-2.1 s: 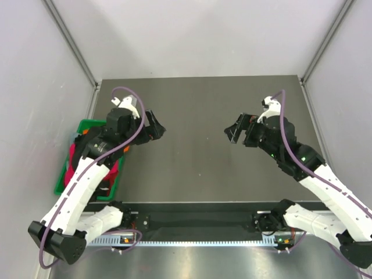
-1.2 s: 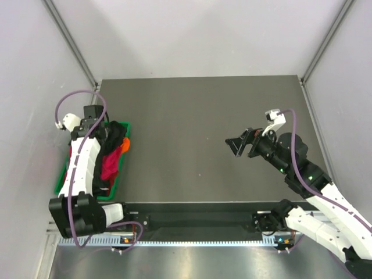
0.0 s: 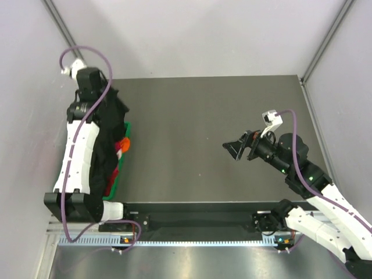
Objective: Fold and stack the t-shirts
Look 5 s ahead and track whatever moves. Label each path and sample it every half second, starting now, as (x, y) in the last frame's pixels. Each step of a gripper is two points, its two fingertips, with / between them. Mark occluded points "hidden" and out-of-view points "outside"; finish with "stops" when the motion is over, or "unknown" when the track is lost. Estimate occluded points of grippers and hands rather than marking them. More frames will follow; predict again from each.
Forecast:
black t-shirt: (106, 139) (214, 78) (237, 129) (235, 131) (235, 131) (235, 131) (233, 130) (229, 135) (226, 145) (224, 145) (223, 144)
robot's left gripper: (114, 88)/(114, 88) (200, 53)/(200, 53) (177, 149)/(185, 147) (183, 151)/(194, 150) (186, 155)/(197, 154) (190, 147)/(192, 146) (187, 136)/(187, 136) (181, 114)/(184, 114) (174, 150)/(183, 149) (195, 151)/(204, 153) (203, 148)/(205, 149)
robot's right gripper: (224, 143)/(240, 138) (225, 142)/(241, 139) (240, 148)/(259, 154) (262, 143)/(272, 153) (269, 142)/(276, 150) (276, 142)/(276, 142) (284, 128)/(284, 128) (297, 118)/(297, 118) (270, 160)/(270, 160) (269, 157)/(269, 157) (269, 156)/(269, 156)

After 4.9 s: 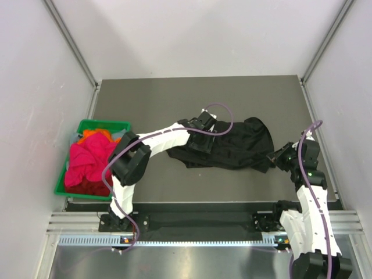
black t-shirt: (224, 145) (220, 144) (208, 76) (217, 116) (223, 143) stops
robot's left gripper: (200, 148)/(209, 151) (195, 113)/(195, 113) (141, 37)/(141, 37) (172, 157)/(173, 157) (163, 155)/(171, 152) (174, 178)/(181, 176) (175, 185)/(181, 183) (177, 192)/(182, 190) (171, 189)/(173, 188) (170, 191)/(176, 189) (174, 196)/(177, 195)
robot's right gripper: (269, 155)/(269, 155) (273, 144)/(273, 144) (305, 44)/(305, 44) (288, 144)/(288, 144) (293, 148)/(293, 148) (286, 150)/(286, 150) stops

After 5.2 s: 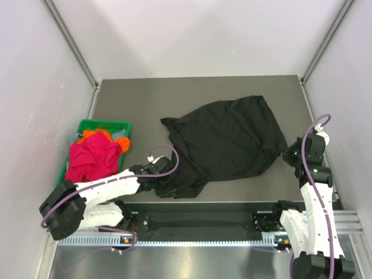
black t-shirt: (223, 143) (225, 133) (228, 142) (230, 152) (219, 124) (205, 93) (180, 115) (194, 124) (207, 133) (211, 134) (211, 136)
robot's left gripper: (175, 195)/(175, 195) (177, 139)/(177, 139) (146, 76)/(146, 76) (132, 85)/(132, 85) (149, 66)/(149, 66) (127, 40)/(127, 40) (65, 67)/(65, 67) (133, 63)/(133, 63) (169, 83)/(169, 83) (166, 80)/(166, 80) (162, 89)/(162, 89)
robot's right gripper: (284, 152)/(284, 152) (285, 135)/(285, 135) (351, 87)/(351, 87) (336, 110)/(336, 110) (301, 69)/(301, 69) (320, 52)/(320, 52) (363, 118)/(363, 118) (315, 93)/(315, 93) (272, 99)/(272, 99) (262, 89)/(262, 89) (266, 98)/(266, 98)

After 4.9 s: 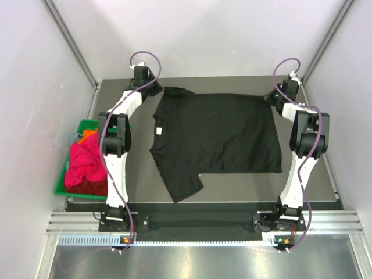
black t-shirt: (211, 135) (211, 139) (212, 143) (212, 144) stops
robot's left gripper: (163, 89)/(163, 89) (160, 100)/(160, 100) (162, 115)/(162, 115) (160, 131)/(162, 130) (160, 128)/(166, 124) (162, 129)/(168, 126) (166, 129)/(166, 129) (165, 123)/(165, 123) (165, 130)/(165, 130) (164, 138)/(164, 138) (164, 144)/(166, 142)
robot's right gripper: (266, 97)/(266, 97) (269, 105)/(269, 105) (269, 113)/(269, 113) (270, 122)/(270, 122) (269, 124)/(269, 124) (269, 123)/(269, 123) (269, 123)/(269, 123) (270, 121)/(270, 121) (272, 119)/(272, 119) (274, 121)/(274, 121) (273, 125)/(276, 126)

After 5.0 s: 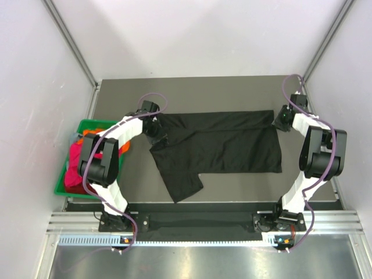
robot's left gripper: (163, 145)/(167, 143) (163, 116)/(168, 114) (161, 121)/(164, 120) (155, 119)/(158, 118) (154, 114)/(159, 112) (164, 120)/(167, 118) (161, 122)/(164, 120) stops
robot's right gripper: (273, 125)/(277, 127) (262, 121)/(265, 122) (267, 126)/(270, 127) (273, 129)/(274, 130) (255, 118)/(259, 119) (200, 134)/(202, 135) (191, 137)/(193, 139) (187, 135)/(189, 137) (187, 136)/(189, 138) stops

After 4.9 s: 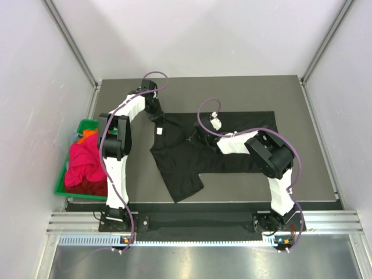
robot's left gripper: (161, 122)/(163, 121) (160, 121)/(163, 120) (160, 120)/(162, 119) (159, 119)/(162, 118) (156, 116)/(162, 114) (164, 126)/(166, 126) (162, 143)/(165, 142) (156, 150)/(166, 148) (162, 198)/(171, 196) (171, 200)/(177, 198) (173, 199)/(174, 198)
robot's right gripper: (188, 139)/(188, 139) (191, 137)/(191, 137) (197, 142)/(197, 142) (198, 143)/(198, 143) (196, 140)/(198, 141) (194, 139)/(196, 139) (199, 138)/(202, 138) (216, 142)/(221, 143) (231, 143)/(236, 145) (232, 146)/(237, 149) (233, 145)/(239, 148)

